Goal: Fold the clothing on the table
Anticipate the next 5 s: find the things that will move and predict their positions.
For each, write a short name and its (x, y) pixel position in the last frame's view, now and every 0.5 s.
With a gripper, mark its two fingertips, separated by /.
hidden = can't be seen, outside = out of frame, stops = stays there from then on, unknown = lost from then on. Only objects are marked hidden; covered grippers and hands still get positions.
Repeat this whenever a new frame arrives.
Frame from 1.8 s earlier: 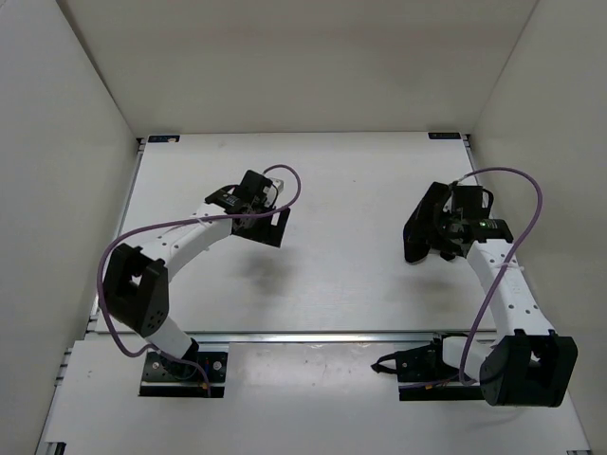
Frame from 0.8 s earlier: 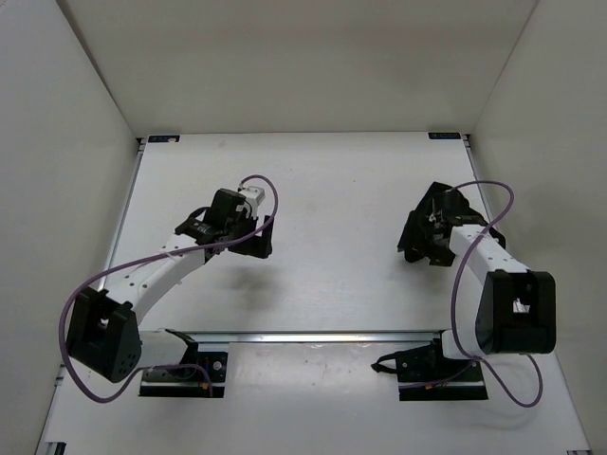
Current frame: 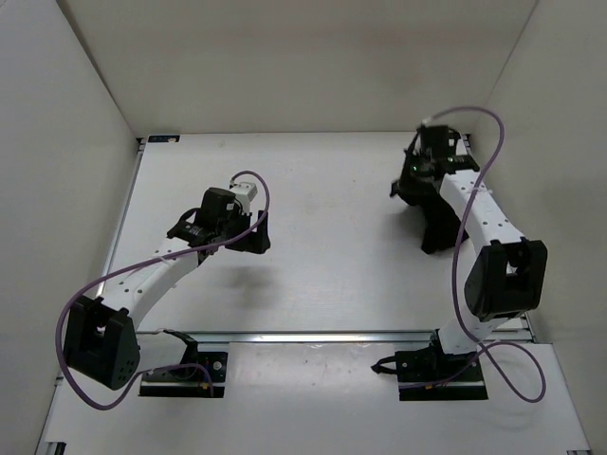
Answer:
black garment: (436, 213) (357, 141) (344, 155) (335, 174) (339, 210) (343, 228) (343, 228) (345, 229) (351, 230) (347, 236) (352, 171)
robot's left gripper: (240, 238)/(270, 244) (236, 230)/(266, 234) (253, 238)/(280, 243) (254, 238)/(280, 241) (258, 248)/(284, 249) (282, 248)/(306, 248) (295, 239)/(317, 238) (310, 245)/(318, 244) (304, 237)/(304, 237) (273, 217)/(273, 217) (276, 159)/(277, 159)
robot's right gripper: (396, 187)/(396, 187) (413, 177)/(413, 177) (364, 258)/(364, 258) (347, 158)/(347, 158) (368, 252)/(368, 252) (372, 278)/(372, 278) (376, 274)/(376, 274) (379, 267)/(379, 267) (396, 246)/(396, 246) (387, 245)/(387, 245) (392, 153)/(392, 153)

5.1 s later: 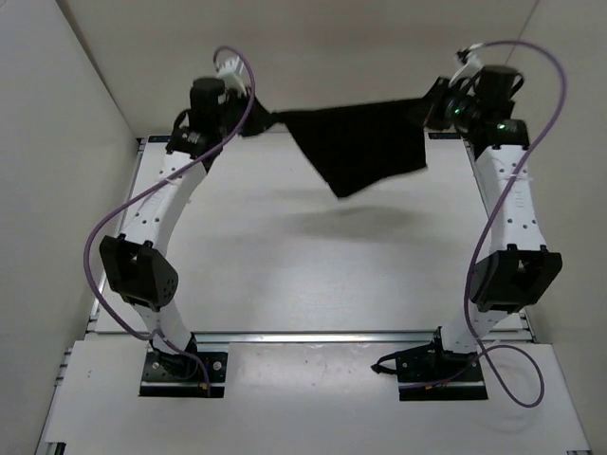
black garment: (358, 142) (350, 203) (338, 238) (335, 232) (336, 213) (330, 246) (329, 257) (329, 259) (329, 260) (330, 260) (334, 228)
robot's left gripper: (276, 117)/(277, 116) (279, 227)/(280, 227) (258, 256)/(259, 256) (278, 196)/(279, 196) (269, 174)/(270, 174) (262, 271)/(263, 271) (262, 277)/(263, 277) (264, 276)/(265, 276) (265, 275)/(266, 275) (265, 276)/(266, 276) (272, 218)/(273, 217)
robot's right gripper: (405, 115)/(405, 115) (388, 251)/(388, 251) (377, 275)/(377, 275) (385, 207)/(385, 207) (389, 210)/(389, 210) (374, 284)/(377, 285) (361, 302)/(371, 305) (353, 314)/(361, 317) (349, 318)/(354, 320) (355, 318)/(355, 318) (381, 212)/(381, 212)

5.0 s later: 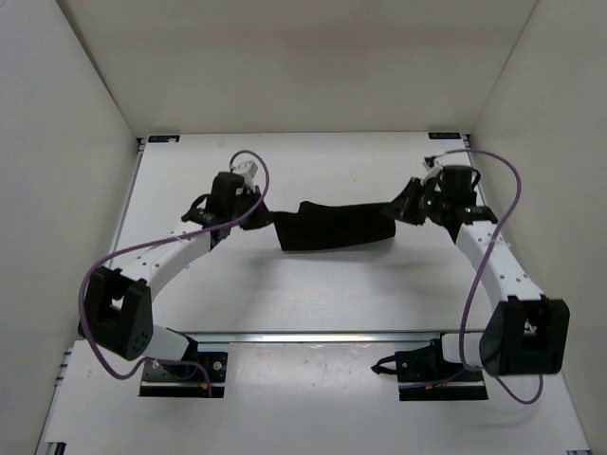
black garment: (334, 227) (327, 236) (328, 216) (330, 179) (312, 227) (303, 277) (297, 275) stops
robot's left gripper: (272, 217)/(273, 217) (262, 206)/(263, 206) (257, 266)/(258, 266) (265, 104)/(266, 104) (253, 253)/(254, 254) (246, 256)/(247, 256) (229, 256)/(258, 250) (252, 249)/(252, 249) (260, 275)/(260, 275) (259, 284)/(259, 284) (247, 273)/(256, 271)
robot's right gripper: (381, 211)/(381, 211) (377, 238)/(377, 238) (372, 276)/(372, 276) (418, 117)/(418, 117) (365, 289)/(365, 289) (367, 260)/(367, 260) (361, 229)/(372, 233) (353, 246)/(353, 246) (338, 265)/(338, 265) (327, 225)/(327, 225) (344, 242)/(360, 245)

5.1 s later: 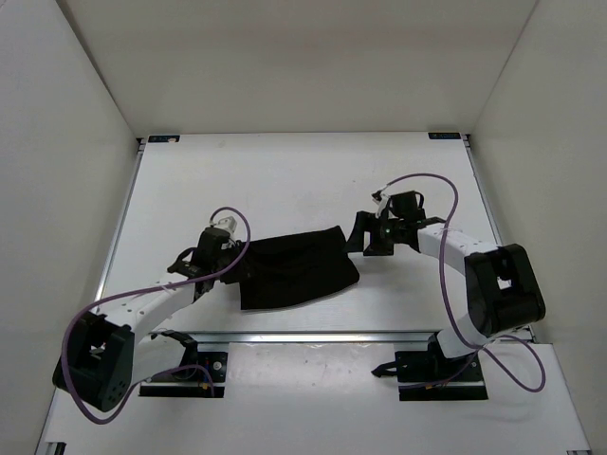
black garment: (297, 270) (297, 270) (300, 264) (314, 246) (314, 264) (314, 269) (313, 270) (312, 271) (308, 272) stops
robot's left gripper: (248, 273)/(255, 272) (247, 277)/(248, 276) (253, 275)/(254, 275) (281, 270)/(282, 270) (299, 271)/(299, 271) (298, 273)/(299, 273) (295, 275)/(295, 275) (291, 276)/(292, 276) (267, 263)/(268, 263) (269, 263)/(269, 263) (289, 267)/(290, 267)
robot's right gripper: (344, 250)/(361, 252) (337, 261)/(349, 262) (339, 263)/(340, 263) (340, 223)/(340, 223) (308, 255)/(308, 255) (293, 263)/(314, 260) (338, 255)/(341, 255) (323, 263)/(327, 263) (298, 275)/(300, 275) (309, 270)/(310, 270) (312, 296)/(312, 296)

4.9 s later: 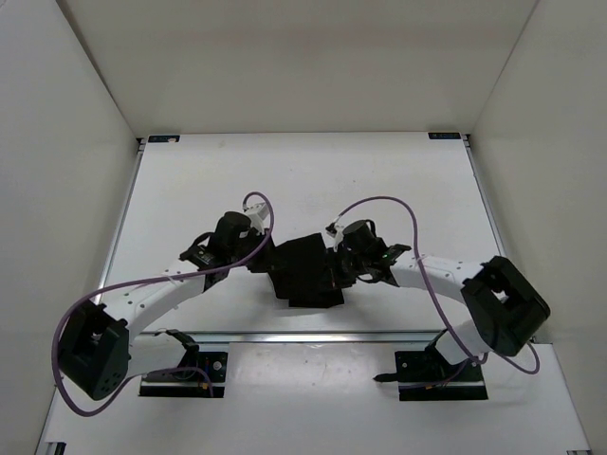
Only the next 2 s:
robot's left gripper: (288, 264)/(288, 264) (282, 299)/(283, 299) (270, 294)/(270, 294) (235, 260)/(262, 257) (222, 258)/(254, 258)
robot's right gripper: (315, 289)/(315, 289) (312, 304)/(312, 304) (336, 260)/(338, 260) (364, 232)/(389, 239) (380, 247)/(407, 255)

